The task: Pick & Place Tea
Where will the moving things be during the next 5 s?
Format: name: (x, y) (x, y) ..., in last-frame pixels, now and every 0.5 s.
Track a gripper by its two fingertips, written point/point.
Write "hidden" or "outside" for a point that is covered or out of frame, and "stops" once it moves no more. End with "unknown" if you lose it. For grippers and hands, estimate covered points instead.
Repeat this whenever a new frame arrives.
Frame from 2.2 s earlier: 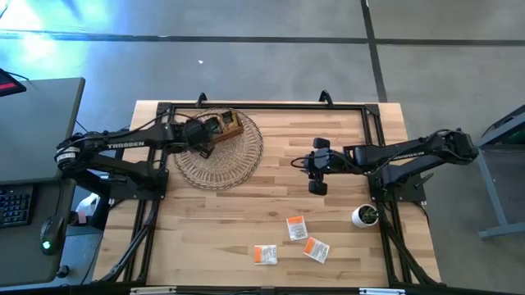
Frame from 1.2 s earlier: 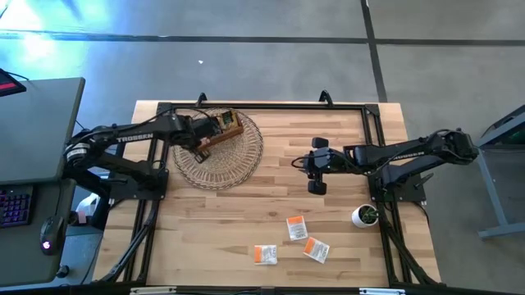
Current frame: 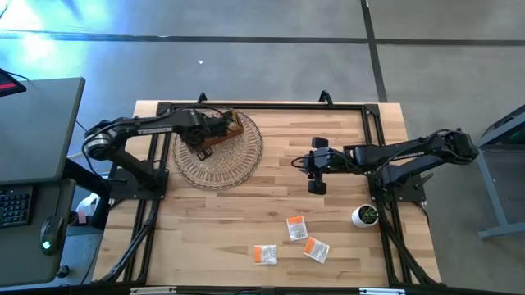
white and orange tea bag: (266, 254) (266, 254) (266, 254) (266, 254) (266, 254) (265, 255) (265, 248) (264, 215) (262, 209) (264, 218) (266, 228)
robot's left gripper: (193, 138)/(193, 138) (183, 131)/(186, 135) (182, 120)/(186, 125) (201, 138)/(207, 142) (234, 176)/(237, 182) (237, 167)/(241, 172) (243, 168)/(248, 173) (254, 181)/(258, 186) (257, 191)/(261, 195) (256, 208)/(261, 211) (263, 223)/(267, 228)
robot's right gripper: (299, 170)/(300, 163) (299, 170)/(300, 163) (299, 170)/(300, 163) (303, 188)/(302, 181) (283, 227)/(279, 220) (276, 251)/(270, 246) (275, 244)/(271, 238) (270, 208)/(266, 203) (278, 221)/(275, 214) (274, 209)/(273, 203) (275, 214)/(273, 208)

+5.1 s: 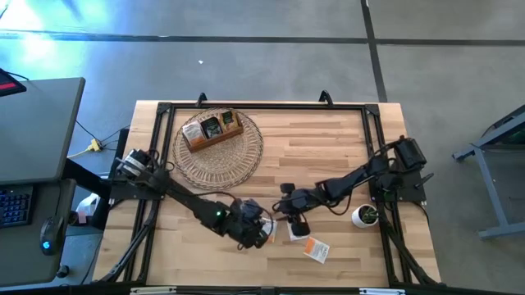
robot's left gripper: (262, 218)/(266, 223) (264, 212)/(266, 218) (267, 214)/(267, 221) (266, 218)/(267, 227) (269, 214)/(269, 224) (264, 221)/(264, 231) (263, 226)/(263, 226) (239, 195)/(239, 195) (200, 152)/(200, 152) (194, 132)/(194, 132) (187, 131)/(187, 132)
robot's right gripper: (276, 220)/(275, 213) (289, 241)/(286, 234) (281, 244)/(278, 237) (273, 242)/(273, 241) (276, 239)/(276, 239) (276, 238)/(276, 238) (276, 239)/(276, 239) (292, 221)/(292, 221) (302, 220)/(302, 220) stops

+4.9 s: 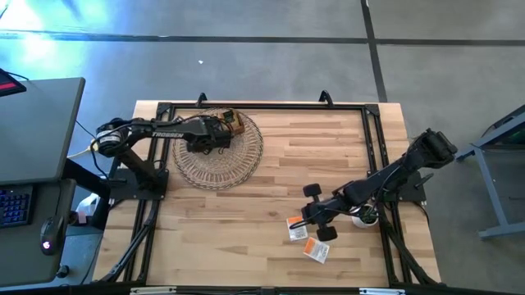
white and orange tea bag: (297, 228) (297, 228) (297, 228) (297, 228) (296, 229) (295, 230) (295, 230) (295, 228) (296, 224) (297, 215) (299, 212)
white and orange tea bag: (317, 250) (317, 250) (317, 250) (317, 250) (312, 247) (304, 242) (299, 238) hidden hidden (322, 233) (322, 233)
robot's left gripper: (189, 131)/(189, 131) (188, 128)/(193, 133) (227, 143)/(231, 146) (262, 190)/(263, 193) (292, 205)/(293, 208) (297, 217)/(298, 220) (288, 235)/(289, 237) (288, 222)/(290, 224) (288, 222)/(290, 224) (286, 234)/(287, 235) (290, 212)/(290, 212)
robot's right gripper: (304, 217)/(304, 217) (304, 217)/(304, 217) (299, 219)/(298, 218) (310, 241)/(306, 234) (304, 244)/(301, 239) (307, 240)/(307, 239) (314, 231)/(314, 229) (299, 240)/(299, 239) (303, 222)/(303, 222) (307, 207)/(306, 207) (303, 220)/(303, 220)

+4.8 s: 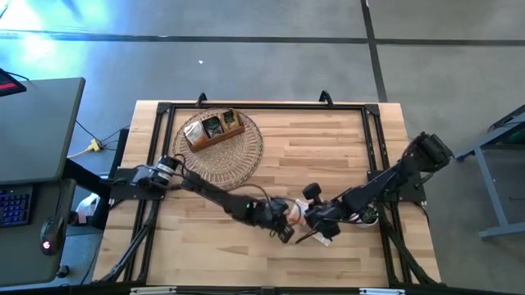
robot's left gripper: (287, 222)/(288, 222) (290, 203)/(292, 206) (296, 193)/(297, 201) (296, 200)/(298, 207) (297, 194)/(300, 201) (293, 197)/(298, 203) (295, 205)/(298, 210) (297, 200)/(297, 200) (290, 186)/(291, 186) (231, 150)/(231, 150) (193, 145)/(193, 145)
robot's right gripper: (306, 211)/(306, 211) (303, 225)/(303, 225) (307, 219)/(307, 219) (307, 219)/(307, 219) (307, 220)/(307, 220) (306, 218)/(306, 218) (305, 214)/(305, 214) (305, 216)/(305, 216) (310, 218)/(310, 218) (321, 210)/(321, 209) (321, 204)/(321, 204)

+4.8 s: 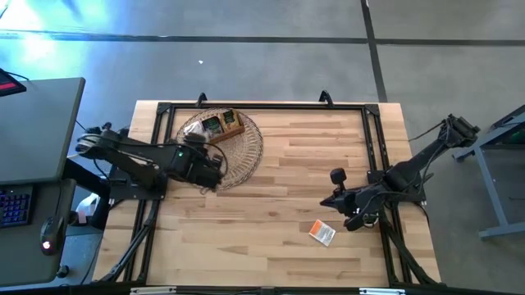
white and orange tea bag: (322, 233) (322, 233) (322, 233) (322, 233) (322, 233) (322, 233) (318, 230) (313, 228) (296, 214) (292, 210) (292, 209)
robot's left gripper: (203, 144)/(203, 144) (191, 136)/(191, 136) (188, 138)/(188, 138) (191, 130)/(195, 131) (195, 127)/(200, 128) (232, 154)/(233, 158) (275, 180)/(277, 185) (293, 185)/(295, 191) (289, 188)/(292, 193) (289, 198)/(292, 202) (286, 194)/(289, 198)
robot's right gripper: (321, 204)/(321, 203) (321, 204)/(321, 204) (319, 200)/(319, 200) (316, 196)/(316, 195) (315, 198)/(315, 197) (313, 192)/(313, 191) (314, 225)/(313, 223) (322, 232)/(321, 230) (297, 217)/(296, 216) (303, 230)/(303, 230) (295, 218)/(295, 218)

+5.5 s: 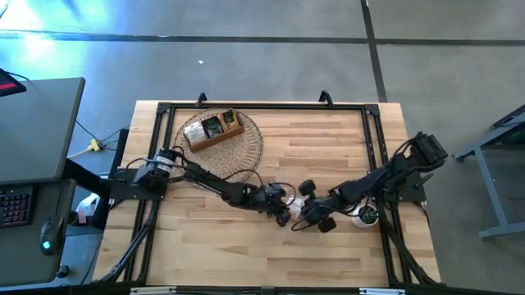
robot's left gripper: (285, 208)/(288, 213) (288, 224)/(291, 227) (292, 201)/(295, 206) (289, 199)/(293, 204) (289, 201)/(293, 205) (288, 203)/(289, 203) (267, 181)/(267, 181) (215, 137)/(215, 137) (192, 133)/(192, 133) (195, 131)/(196, 131) (197, 138)/(200, 140)
robot's right gripper: (304, 206)/(304, 206) (315, 199)/(315, 199) (304, 216)/(304, 216) stops

